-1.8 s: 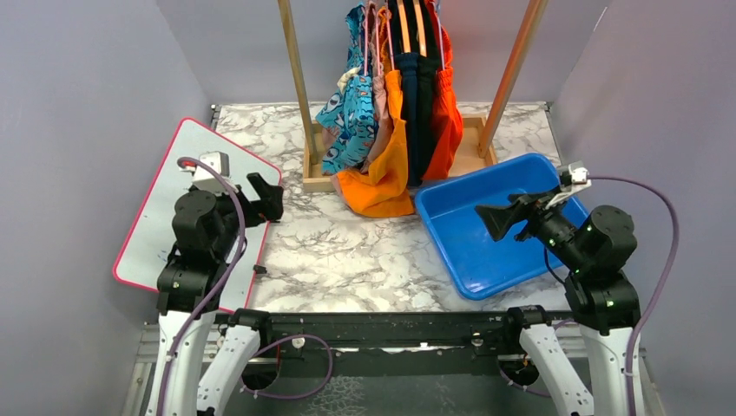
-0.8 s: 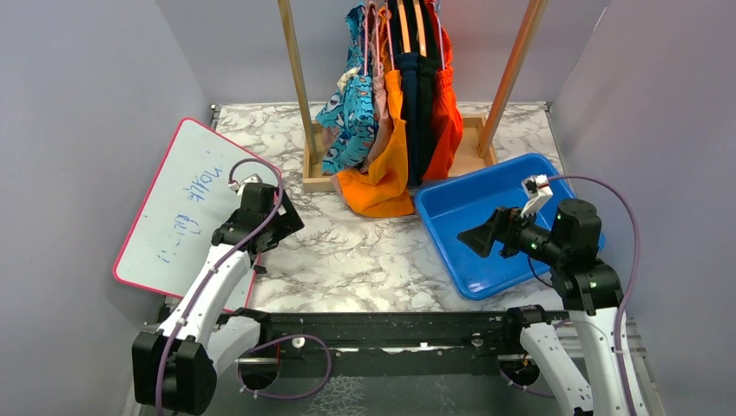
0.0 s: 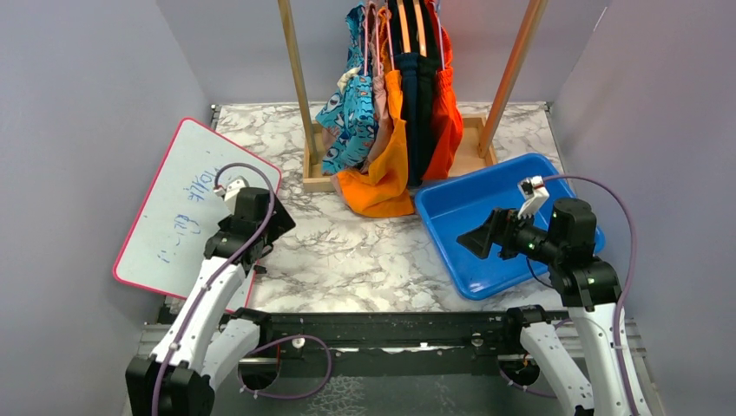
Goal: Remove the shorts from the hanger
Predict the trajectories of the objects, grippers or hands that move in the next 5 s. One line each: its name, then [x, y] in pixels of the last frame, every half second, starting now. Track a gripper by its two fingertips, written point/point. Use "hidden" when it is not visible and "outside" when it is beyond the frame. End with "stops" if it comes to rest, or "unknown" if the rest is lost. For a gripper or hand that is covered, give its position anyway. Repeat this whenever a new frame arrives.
robot's left gripper: [256, 237]/[286, 218] [273, 228]/[301, 212] [270, 225]/[297, 210] [265, 218]/[293, 204] [273, 236]/[300, 223] [258, 240]/[285, 223] [256, 244]/[283, 226] [266, 240]/[291, 222] [285, 216]/[310, 206] [281, 209]/[309, 206] [281, 211]/[309, 208]
robot's right gripper: [459, 236]/[483, 234] [459, 238]/[482, 236] [458, 239]/[481, 238] [457, 240]/[480, 240] [457, 240]/[480, 240] [457, 240]/[480, 240] [457, 240]/[480, 240] [448, 246]/[462, 242] [419, 258]/[435, 251] [395, 255]/[426, 245] [424, 255]/[458, 254]

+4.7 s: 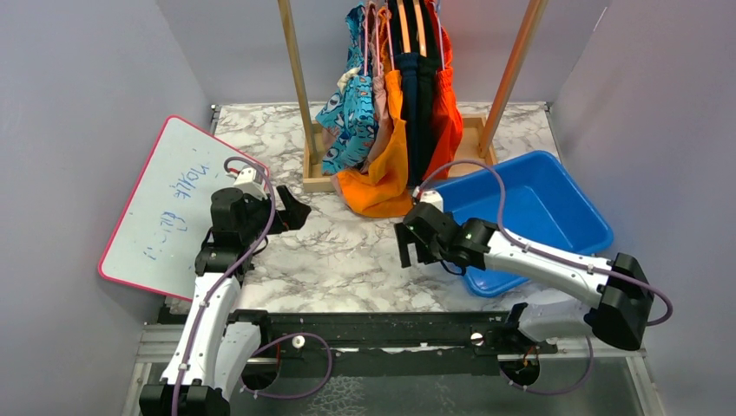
blue plastic bin: [517, 222] [525, 220] [532, 219] [535, 218] stops
robot's right gripper: [404, 254]/[437, 247] [432, 253]/[467, 257] [422, 227]/[457, 229] [434, 210]/[470, 206] [443, 201]/[478, 200] [441, 193]/[475, 195] [442, 187]/[475, 188] [442, 129]/[476, 130] [444, 88]/[463, 89] [438, 82]/[453, 81] [445, 78]/[447, 78]

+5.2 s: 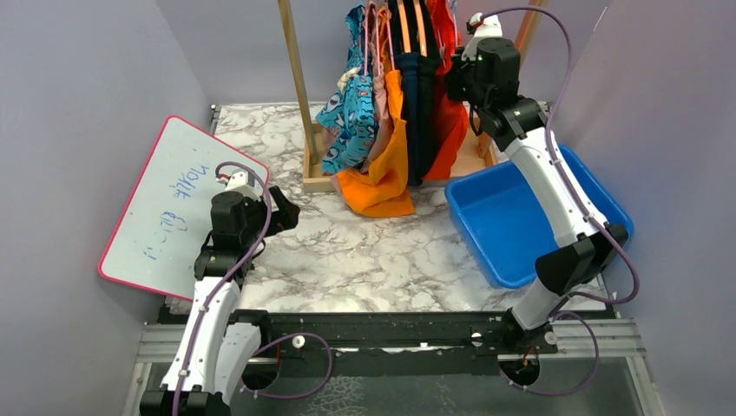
red-orange shorts: [446, 98] [448, 95] [450, 93] [452, 98] [452, 132] [452, 167] [446, 212] [437, 251] [415, 261] [403, 269] [399, 277]
light blue wire hanger: [450, 30] [453, 30] [457, 31] [460, 39] [461, 79] [461, 118] [449, 169] [433, 210] [402, 210] [375, 224] [354, 234]
robot's left gripper: [268, 214]/[298, 207] [268, 214]/[298, 207] [268, 214]/[298, 207] [268, 214]/[298, 207] [268, 214]/[298, 207] [267, 214]/[298, 207] [267, 214]/[297, 207] [262, 214]/[293, 206] [246, 212]/[279, 202] [253, 209]/[285, 203] [282, 202]/[310, 208]
robot's right gripper: [448, 75]/[451, 75] [453, 77]/[455, 76] [455, 75]/[458, 75] [458, 75]/[460, 75] [463, 123]/[466, 123] [457, 179]/[459, 179] [470, 233]/[471, 232] [463, 277]/[464, 276] [437, 247]/[437, 246] [411, 265]/[411, 264] [390, 262]/[391, 261]

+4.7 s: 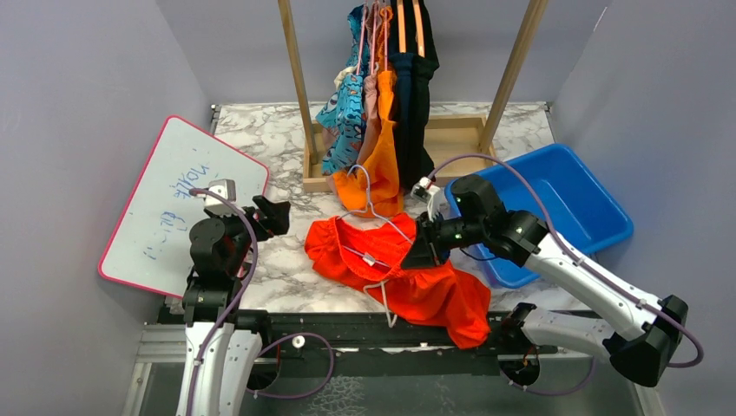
red-orange shorts: [399, 275] [399, 278] [396, 279] [391, 278] [390, 278] [389, 277] [389, 277] [383, 275] [358, 258] [321, 229] [344, 259]
light blue wire hanger: [362, 232] [349, 234] [332, 244] [320, 250] [320, 249] [316, 247] [315, 248] [309, 232] [292, 205] [274, 176] [333, 238]
robot's left gripper: [255, 206]/[288, 202] [300, 205]/[323, 216] [312, 208]/[328, 221] [317, 212]/[324, 218] [324, 218]/[324, 219] [322, 217]/[326, 220] [318, 215]/[324, 219] [318, 214]/[318, 215] [297, 173]/[297, 173] [279, 133]/[279, 133] [371, 222]/[372, 222]
robot's right gripper: [402, 264]/[403, 263] [384, 264]/[385, 263] [368, 276]/[369, 275] [359, 279]/[360, 278] [359, 281]/[360, 280] [356, 278]/[357, 277] [355, 280]/[356, 279] [351, 271]/[362, 257] [363, 241]/[377, 226] [365, 212]/[383, 198] [382, 235]/[401, 226]

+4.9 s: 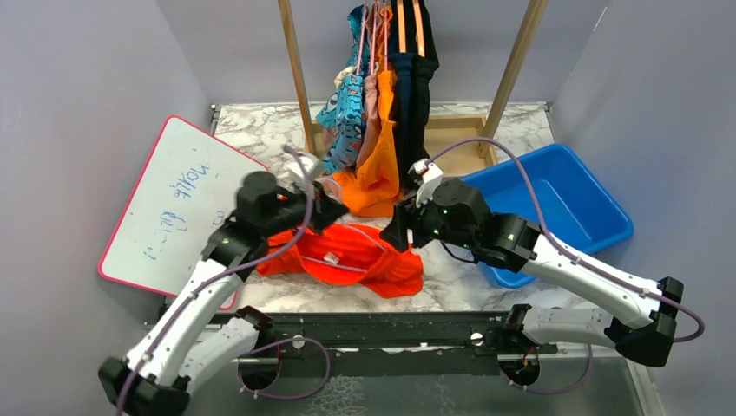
red-orange shorts: [343, 259] [350, 260] [358, 261] [357, 259] [357, 258] [357, 260] [355, 260] [351, 262] stops
light blue wire hanger: [330, 238] [344, 240] [358, 242] [360, 240] [362, 237] [361, 239] [360, 241] [360, 241] [361, 246] [361, 250] [361, 254]
robot's left gripper: [349, 207]/[349, 207] [381, 217]/[381, 217] [372, 210]/[373, 210] [366, 208]/[367, 209] [351, 207]/[352, 207] [348, 208]/[348, 209] [345, 207]/[345, 207] [346, 208]/[346, 208] [349, 216]/[349, 216] stops
robot's right gripper: [381, 233]/[400, 222] [403, 239]/[422, 233] [406, 244]/[417, 242] [416, 236]/[416, 236] [439, 223]/[439, 223] [432, 234]/[432, 234] [430, 240]/[442, 237] [431, 230]/[449, 222] [398, 247]/[412, 227] [387, 268]/[391, 258] [392, 266]/[392, 266]

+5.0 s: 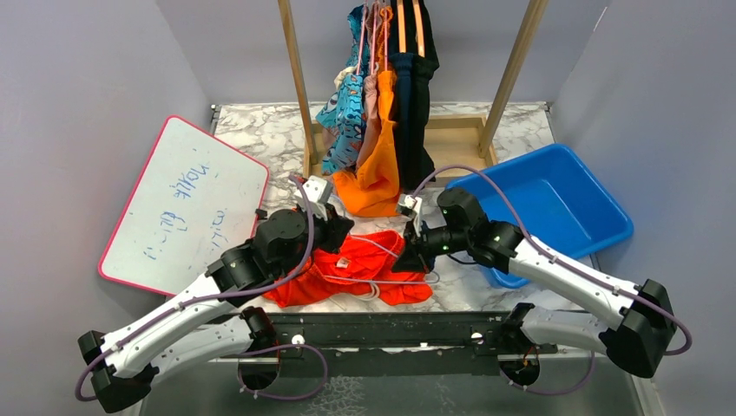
light blue wire hanger: [361, 254] [378, 255] [394, 247] [414, 240] [469, 222] [509, 186] [473, 155] [474, 116] [475, 76] [479, 48] [486, 39]
robot's left gripper: [348, 219]/[352, 221] [308, 241]/[339, 241] [305, 258]/[326, 253] [315, 256]/[316, 256] [305, 249]/[330, 245] [302, 243]/[335, 241] [303, 234]/[337, 239] stops
robot's right gripper: [392, 266]/[393, 266] [403, 275]/[403, 275] [410, 270]/[410, 270] [438, 270]/[438, 270] [485, 260]/[485, 260] [515, 226]/[515, 226] [478, 190]/[478, 190] [489, 153]/[489, 153] [495, 111]/[495, 111] [500, 71]/[500, 71] [493, 81]/[494, 81]

